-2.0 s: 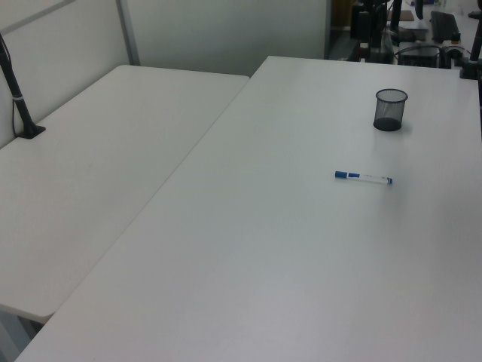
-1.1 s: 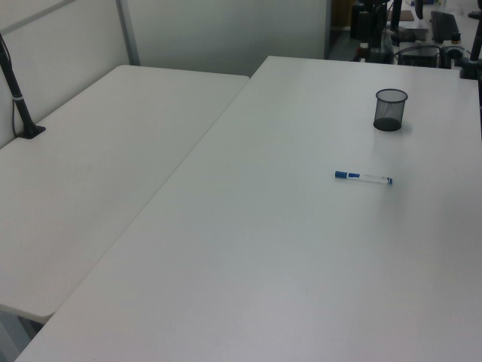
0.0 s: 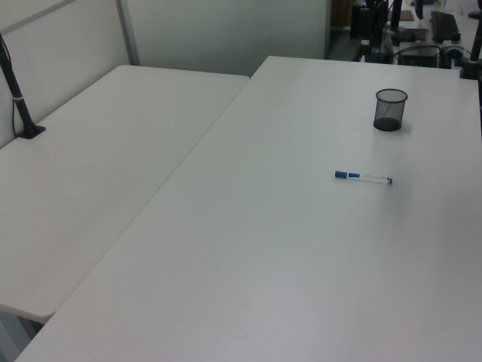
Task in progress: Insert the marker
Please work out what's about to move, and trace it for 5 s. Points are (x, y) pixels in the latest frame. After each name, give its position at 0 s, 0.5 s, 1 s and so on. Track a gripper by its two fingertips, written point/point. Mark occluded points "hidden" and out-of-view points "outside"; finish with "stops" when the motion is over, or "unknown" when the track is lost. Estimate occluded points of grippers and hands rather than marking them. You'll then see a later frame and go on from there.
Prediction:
blue and white marker: (364, 178) (364, 178) (364, 178) (364, 178) (364, 178) (364, 178) (363, 178) (360, 165) (361, 120) (378, 77) (391, 76)
gripper: (376, 45)/(366, 55) (376, 46)/(366, 56) (371, 62)/(364, 73) (365, 99)/(359, 112) (361, 133)/(356, 147) (349, 161)/(344, 175) (344, 175)/(342, 181) (341, 170)/(340, 174) (341, 108)/(338, 111) (364, 63)/(362, 65) (382, 59)/(379, 62)

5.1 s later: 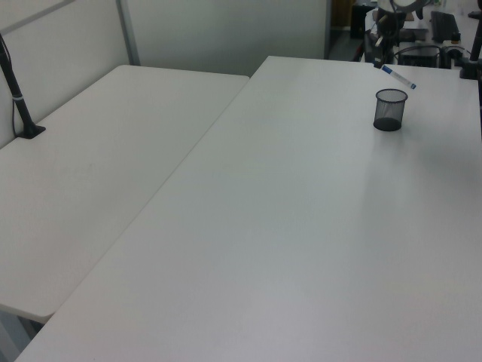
blue and white marker: (395, 75) (389, 78) (384, 82) (385, 82) (380, 74) (375, 77) (372, 85) (373, 91) (379, 99) (383, 104) (383, 104)
gripper: (380, 64)/(378, 67) (376, 69)/(374, 72) (370, 74)/(367, 77) (370, 74)/(368, 77) (365, 67)/(363, 69) (361, 70)/(358, 72) (358, 78)/(355, 80) (359, 84)/(356, 86) (362, 86)/(358, 91) (372, 71)/(359, 79) (376, 46)/(363, 52)

